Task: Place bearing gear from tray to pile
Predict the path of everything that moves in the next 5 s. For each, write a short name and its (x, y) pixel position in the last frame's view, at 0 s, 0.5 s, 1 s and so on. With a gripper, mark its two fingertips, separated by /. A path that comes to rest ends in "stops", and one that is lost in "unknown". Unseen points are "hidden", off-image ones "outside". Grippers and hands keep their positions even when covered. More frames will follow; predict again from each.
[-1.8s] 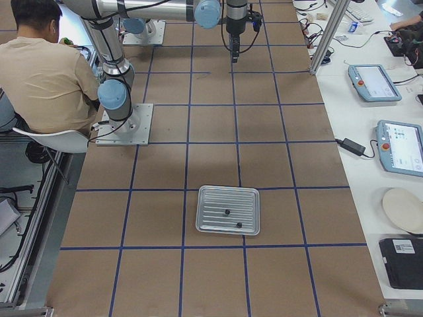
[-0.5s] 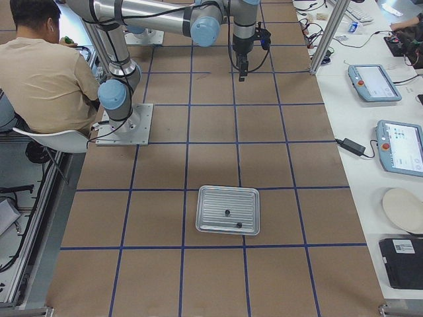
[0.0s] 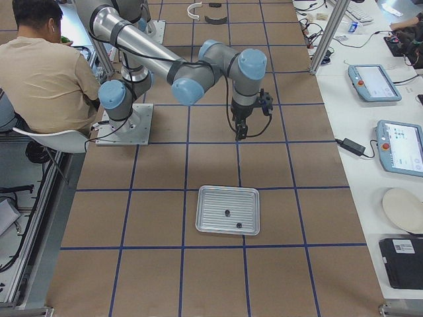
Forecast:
small black bearing gear: (227, 212) hidden hidden hidden hidden hidden hidden (251, 132) (239, 91) (230, 74) (224, 67)
robot's right gripper: (236, 119)/(239, 137) (226, 175)/(230, 196) (225, 198)/(229, 219) (225, 203)/(229, 222) (226, 206)/(228, 221) (228, 210)/(229, 215) (244, 185)/(245, 190) (250, 129)/(250, 133) (239, 87)/(239, 90) (229, 69)/(229, 72) (223, 63)/(223, 66)

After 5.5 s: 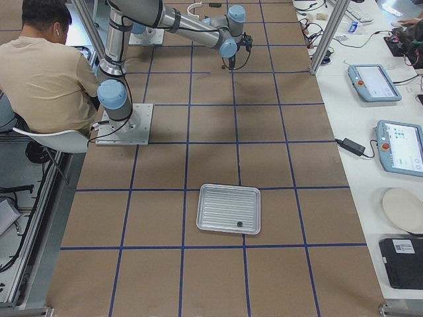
small black bearing gear: (223, 67) (223, 67) (223, 67) (223, 67) (223, 67) (223, 67) (224, 66) (224, 63) (226, 44) (227, 25) (229, 8)
small black bearing gear: (240, 224) (240, 224) (240, 224) (240, 224) (240, 224) (240, 224) (240, 224) (241, 222) (245, 211) (249, 199) (252, 184)
robot's left gripper: outside outside (224, 28)/(226, 37) (223, 51)/(225, 61) (221, 57)/(223, 67) (221, 59)/(223, 69) (222, 62)/(223, 69) (225, 62)/(225, 65) (233, 42)/(234, 45) (233, 19)/(234, 21) (228, 5)/(228, 7)
robot's right gripper: (230, 60)/(230, 68) (245, 83)/(249, 96) (245, 131)/(252, 147) (228, 175)/(241, 191) (227, 205)/(245, 216) (229, 214)/(249, 222) (229, 216)/(249, 223) (231, 219)/(249, 225) (234, 223)/(243, 226) (237, 221)/(242, 223) (251, 183)/(256, 185)

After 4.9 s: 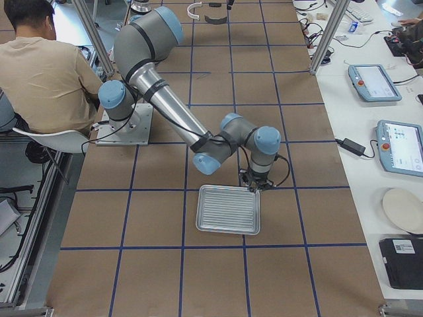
small black bearing gear: (252, 190) (246, 149) (240, 109) (234, 69) (229, 67) (223, 67) (219, 66) stops
robot's left gripper: (229, 6)/(229, 8) (222, 0)/(222, 2) (217, 5)/(217, 7) (218, 2)/(217, 8) outside/(222, 3) outside outside outside/(221, 0) (221, 22)/(222, 31) (219, 48)/(220, 58) (217, 56)/(218, 67)
robot's right gripper: (249, 190)/(254, 192) (256, 140)/(260, 143) (251, 93)/(254, 96) (233, 66)/(234, 69) (222, 60)/(223, 63) (222, 60)/(222, 64) (242, 51)/(242, 64) (242, 42)/(243, 56) (232, 46)/(233, 59) stops

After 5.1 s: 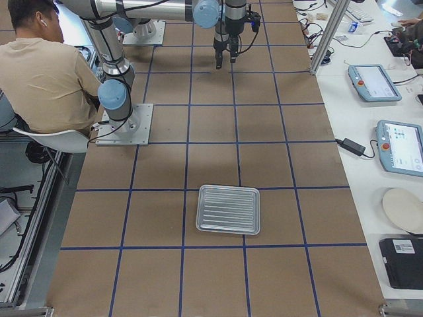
robot's left gripper: (217, 57)/(218, 67) (219, 59)/(220, 68) (220, 63)/(220, 65) (226, 52)/(226, 54) (226, 15)/(226, 18) outside outside/(215, 1) (214, 7)/(214, 9) (214, 8)/(214, 10) (216, 3)/(215, 10) outside/(219, 2)

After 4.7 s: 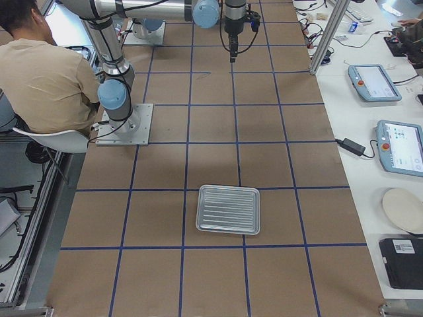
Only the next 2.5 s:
robot's left gripper: (217, 1)/(216, 8) outside outside outside outside outside

